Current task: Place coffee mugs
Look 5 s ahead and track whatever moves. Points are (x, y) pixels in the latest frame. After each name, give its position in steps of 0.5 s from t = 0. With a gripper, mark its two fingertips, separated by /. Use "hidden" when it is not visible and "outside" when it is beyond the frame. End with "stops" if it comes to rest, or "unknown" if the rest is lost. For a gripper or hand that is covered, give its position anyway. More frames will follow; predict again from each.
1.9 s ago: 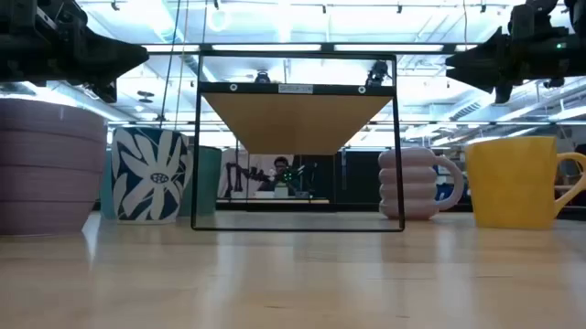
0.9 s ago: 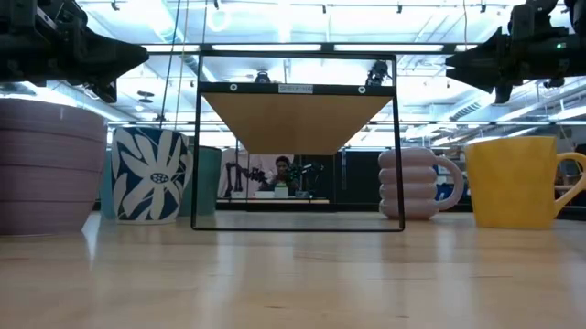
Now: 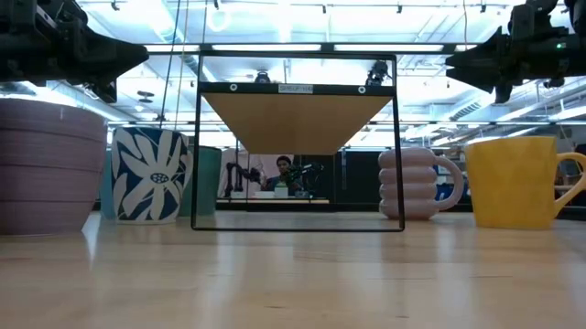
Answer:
dark green mug: (193, 181) (193, 181) (193, 181) (193, 181) (193, 181) (193, 181) (193, 181) (193, 181) (194, 180) (204, 155) (228, 110)
robot's left gripper: (147, 55)/(145, 51) (147, 31)/(145, 26) (174, 81)/(174, 78) (195, 105)/(196, 103) (184, 113)/(185, 111) (191, 124)/(189, 121) (195, 133)/(195, 132) (198, 159)/(198, 159) (197, 164)/(197, 164) (207, 137)/(207, 137) (224, 83)/(224, 83)
robot's right gripper: (444, 62)/(445, 73) (447, 46)/(446, 59) (446, 33)/(444, 49) (431, 50)/(430, 62) (434, 42)/(430, 54) (433, 32)/(428, 42) (438, 22)/(430, 31) (438, 22)/(430, 31) (437, 23)/(429, 33) (437, 26)/(429, 36) (432, 32)/(427, 39)

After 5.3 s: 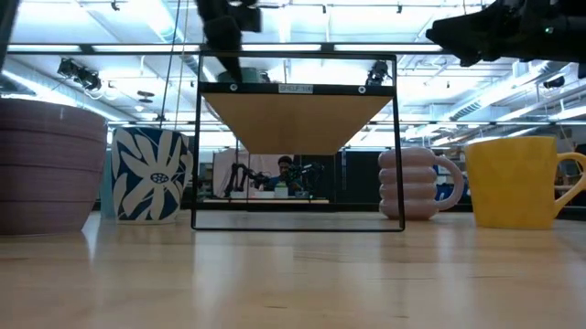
robot's left gripper: (244, 83)/(244, 82) (261, 95)/(261, 94) (265, 97)/(265, 96) (272, 97)/(272, 95) (283, 94)/(282, 93) (285, 88)/(285, 88) (275, 62)/(273, 61) (232, 62)/(230, 56) (151, 108)/(156, 105) (149, 154)/(161, 155) (151, 157)/(164, 156)

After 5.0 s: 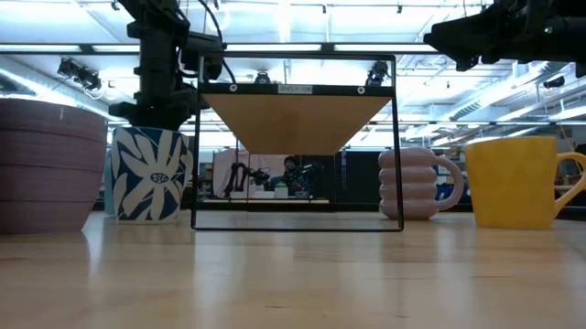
light teal mug: (131, 182) (135, 184) (135, 184) (135, 184) (146, 163) (173, 126) (226, 90) (251, 102) (257, 106) (261, 108) (264, 110)
robot's left gripper: (151, 157)/(163, 156) (154, 148)/(166, 147) (160, 158)/(173, 157) (155, 175)/(166, 175) (150, 174)/(151, 174) (185, 103)/(185, 102) (239, 68)/(239, 67) (257, 87)/(258, 86) (262, 93)/(263, 92) (268, 93)/(270, 90) (277, 66)/(278, 62)

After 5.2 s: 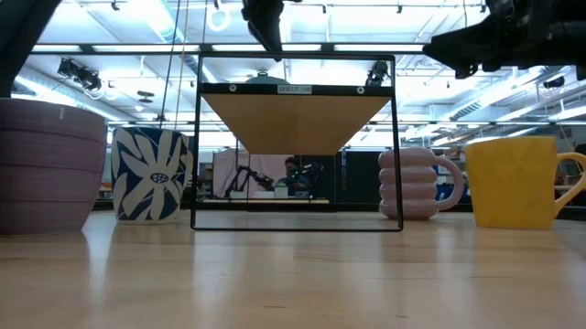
pink ribbed mug: (418, 184) (418, 184) (418, 184) (418, 184) (418, 184) (422, 183) (414, 165) (396, 134) (378, 104) (348, 91) (340, 107)
robot's left gripper: (278, 58)/(279, 54) (263, 56)/(263, 53) (241, 60)/(241, 57) (233, 69)/(234, 67) (224, 69)/(223, 67) (223, 71)/(224, 66) (222, 76)/(223, 70) stops
robot's right gripper: (430, 42)/(421, 50) (426, 48)/(418, 55) (399, 95)/(395, 98) (407, 132)/(400, 131) (417, 167)/(407, 163) (413, 174)/(408, 172) (415, 173)/(413, 172) (408, 147)/(406, 146) (383, 93)/(381, 92) (339, 76)/(337, 76) (325, 102)/(323, 101)

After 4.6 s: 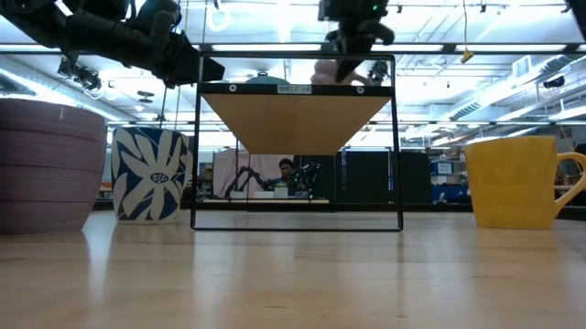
pink ribbed mug: (341, 90) (340, 111) hidden hidden hidden hidden hidden hidden hidden hidden hidden
robot's left gripper: (222, 75)/(223, 69) (222, 77)/(223, 71) (222, 78)/(223, 72) (222, 78)/(223, 72) (221, 79)/(222, 73) (221, 81)/(222, 75) (211, 89)/(217, 88) (212, 92)/(217, 91) (207, 111)/(210, 109) (211, 103)/(214, 101) (214, 96)/(217, 93)
robot's right gripper: (335, 81)/(333, 81) (325, 103)/(323, 102) (321, 102)/(318, 101) (324, 104)/(318, 102) (321, 102)/(317, 97) (319, 101)/(318, 97) (319, 101)/(321, 97) (321, 83)/(322, 79) (346, 74)/(342, 78) (402, 92)/(395, 99) (470, 124)/(470, 132)

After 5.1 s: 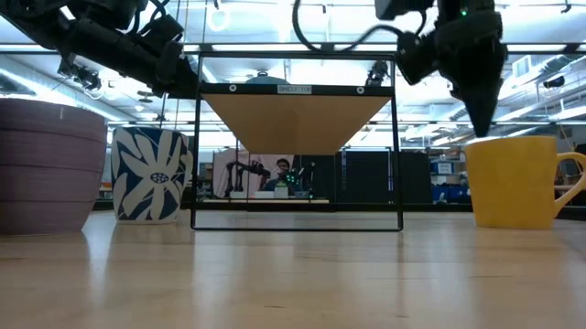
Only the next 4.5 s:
yellow mug: (523, 183) (523, 183) (518, 183) (465, 148) (412, 114) (365, 97) (332, 105) (324, 111) (320, 114) (320, 114)
robot's right gripper: (479, 132)/(482, 139) (496, 169)/(495, 171) (506, 184)/(503, 183) (478, 164)/(476, 164) (403, 106)/(403, 107) (343, 83)/(343, 84) (323, 99)/(323, 100) (316, 97)/(317, 99) (305, 94)/(308, 97) (308, 75)/(311, 78)

